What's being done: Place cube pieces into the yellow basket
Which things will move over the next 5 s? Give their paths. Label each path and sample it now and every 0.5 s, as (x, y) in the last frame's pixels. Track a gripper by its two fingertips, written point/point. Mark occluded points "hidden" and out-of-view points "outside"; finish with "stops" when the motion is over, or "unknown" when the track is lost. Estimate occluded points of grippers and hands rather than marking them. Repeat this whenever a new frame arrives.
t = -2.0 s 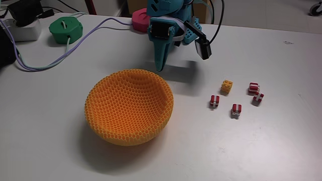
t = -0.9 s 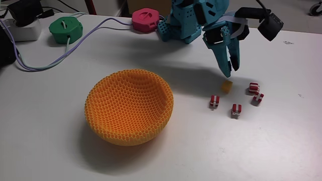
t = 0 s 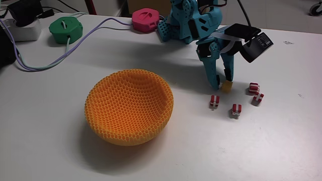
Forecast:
yellow toy brick: (226, 86) (232, 86) (209, 93) (131, 111) (126, 117) (131, 114) (132, 114) (133, 114) (133, 114) (132, 113) (129, 111)
red and white cube: (215, 101) (215, 101) (215, 101) (215, 101) (215, 101) (215, 101) (215, 101) (216, 101) (211, 100) (173, 95) (157, 103)
teal robot gripper: (217, 90)/(230, 82) (224, 91)/(234, 83) (202, 88)/(217, 86) (127, 85)/(157, 92) (191, 86)/(221, 81) (204, 91)/(231, 83) (203, 99)/(228, 92) (207, 105)/(227, 99) (206, 102)/(216, 99) (173, 94)/(186, 94) (190, 95)/(210, 91)

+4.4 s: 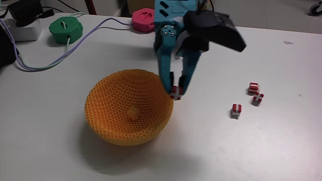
yellow toy brick: (133, 114) (130, 111) (127, 109) (125, 107) (125, 107) (125, 107) (125, 107) (125, 107) (125, 107) (129, 106) (131, 106)
red and white cube: (176, 93) (160, 102) (145, 110) (136, 115) stops
red and white cube: (236, 110) (236, 110) (236, 110) (237, 110) (238, 110) (239, 110) (208, 111) (169, 113) (130, 115) stops
teal robot gripper: (170, 94)/(182, 95) (187, 95)/(205, 92) (204, 96)/(228, 89) (218, 100)/(243, 91) (226, 108)/(247, 100) (233, 116)/(250, 108) (201, 110)/(219, 107) (159, 102)/(181, 104) (116, 94)/(142, 101) (189, 87)/(217, 81) (228, 85)/(252, 71)

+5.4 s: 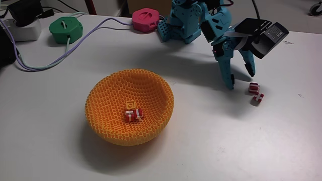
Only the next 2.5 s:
red and white cube: (254, 88) (254, 88) (257, 88) (184, 90) (125, 97) (123, 122)
teal robot gripper: (232, 90)/(253, 77) (242, 96)/(258, 85) (253, 94)/(260, 88) (176, 93)/(189, 92) (129, 92)/(145, 95) (184, 96)/(198, 95)

